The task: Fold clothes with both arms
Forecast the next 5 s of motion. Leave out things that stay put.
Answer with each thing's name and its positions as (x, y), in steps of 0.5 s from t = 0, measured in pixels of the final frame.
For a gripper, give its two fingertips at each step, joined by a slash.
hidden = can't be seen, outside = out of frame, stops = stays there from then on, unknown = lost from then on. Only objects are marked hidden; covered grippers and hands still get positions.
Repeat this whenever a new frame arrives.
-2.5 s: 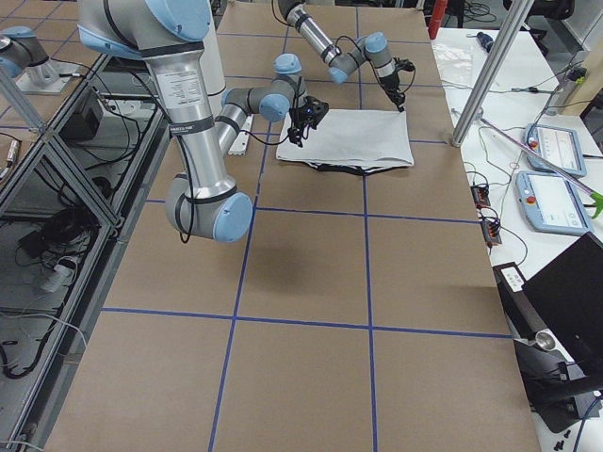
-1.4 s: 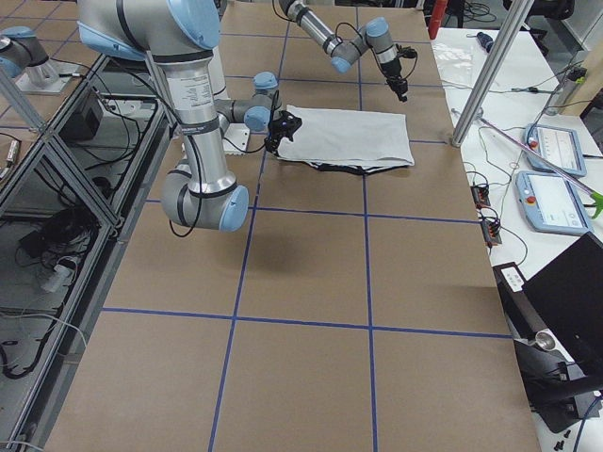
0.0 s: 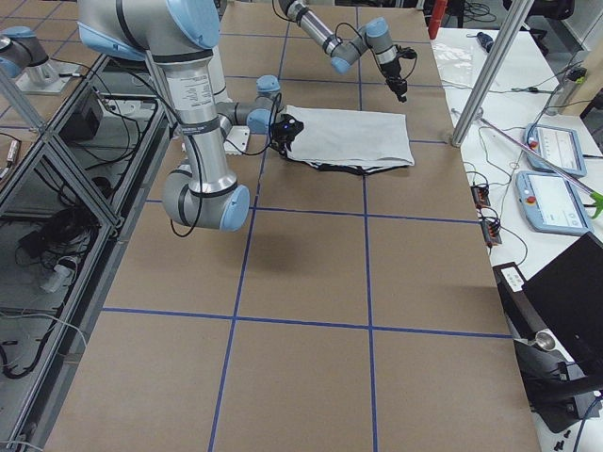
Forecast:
robot's left gripper: (401, 101)/(405, 102) (401, 99)/(404, 100) (397, 94)/(400, 95) (395, 95)/(398, 95) (394, 95)/(398, 95) (394, 95)/(398, 95) (394, 95)/(398, 95) (394, 95)/(398, 95) (394, 95)/(397, 95) (383, 93)/(386, 93) (340, 96)/(344, 96)
robot's right gripper: (290, 152)/(286, 155) (294, 143)/(294, 144) (295, 142)/(294, 143) (299, 142)/(289, 151) (300, 143)/(287, 155) (300, 145)/(286, 157) (298, 148)/(288, 156) (294, 152)/(293, 153) (298, 147)/(297, 148) stops

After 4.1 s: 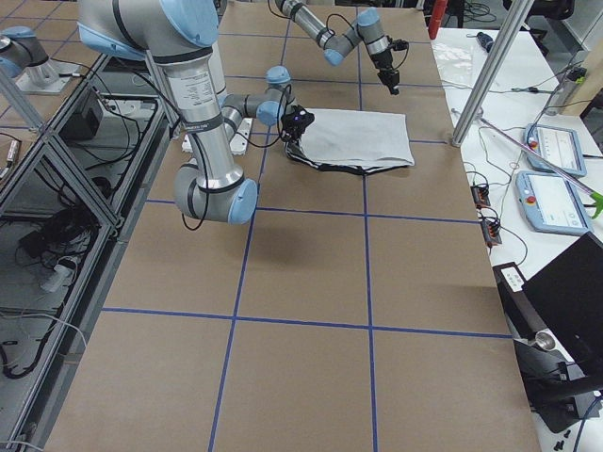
grey shirt with black trim: (349, 139) (349, 139) (349, 139) (349, 139) (349, 139) (349, 139) (346, 140) (339, 140) (333, 141) (340, 142) (348, 142)
robot's left gripper: (394, 95)/(397, 95) (376, 93)/(380, 93) (329, 97)/(334, 98) (302, 105)/(307, 107) (295, 106)/(302, 110) (291, 108)/(297, 113) (287, 111)/(287, 111) (275, 103)/(276, 103) (294, 92)/(295, 92) (340, 86)/(340, 86) (360, 95)/(361, 95)
robot's right gripper: (299, 145)/(299, 146) (300, 142)/(299, 143) (298, 144)/(298, 144) (298, 143)/(297, 144) (297, 144)/(296, 144) (296, 144)/(295, 144) (293, 145)/(292, 145) (278, 143)/(277, 143) (294, 127)/(293, 128) (337, 127)/(336, 128) (369, 143)/(368, 144)

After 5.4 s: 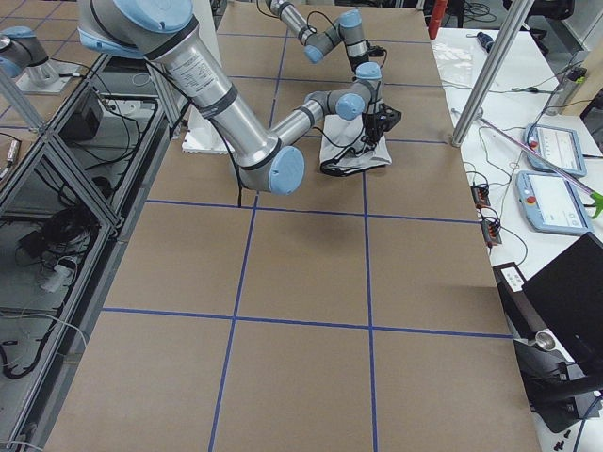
robot's left gripper: (369, 101)/(370, 101) (376, 102)/(379, 103) (382, 95)/(389, 96) (387, 85)/(394, 85) (390, 74)/(397, 74) (387, 72)/(394, 71) (384, 71)/(391, 70) (382, 70)/(388, 70) (378, 57)/(379, 60) (379, 31)/(376, 36) (372, 3)/(367, 8)
robot's right gripper: (377, 150)/(375, 151) (388, 150)/(382, 157) (398, 143)/(389, 158) (379, 130)/(369, 144) (360, 137)/(358, 140) (384, 150)/(384, 150) (408, 154)/(408, 154) (406, 156)/(406, 156) (404, 183)/(404, 183) (381, 204)/(381, 222) (361, 242)/(363, 270)

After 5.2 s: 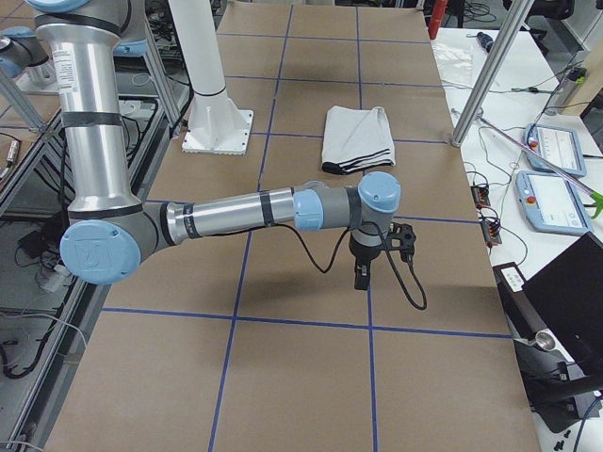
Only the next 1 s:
robot's right gripper: (359, 255)/(359, 285) (355, 270)/(357, 301) (350, 272)/(353, 304)

